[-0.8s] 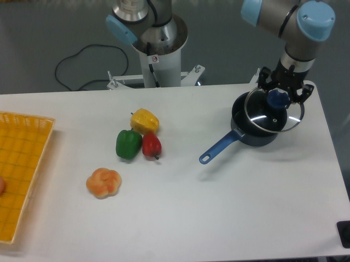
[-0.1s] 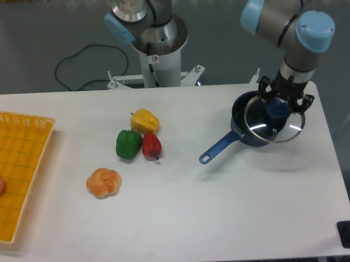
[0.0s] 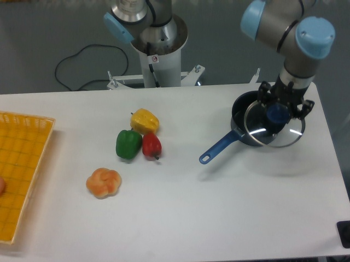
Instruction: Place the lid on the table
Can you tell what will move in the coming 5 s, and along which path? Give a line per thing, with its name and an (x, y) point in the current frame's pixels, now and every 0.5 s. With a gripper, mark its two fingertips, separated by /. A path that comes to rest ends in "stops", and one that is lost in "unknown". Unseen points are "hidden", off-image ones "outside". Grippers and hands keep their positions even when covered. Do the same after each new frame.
glass lid with blue knob: (275, 123) (271, 149) (262, 168) (254, 180) (247, 187) (241, 192) (237, 191) (234, 190) stops
gripper: (286, 121)/(267, 113) (281, 145)/(263, 137) (274, 165)/(255, 157) (265, 177)/(246, 170) (256, 185)/(237, 179) (252, 188)/(234, 181) (248, 188)/(230, 181) (245, 187)/(227, 180) (244, 186)/(226, 179) (247, 187)/(223, 177) (251, 184)/(223, 173)

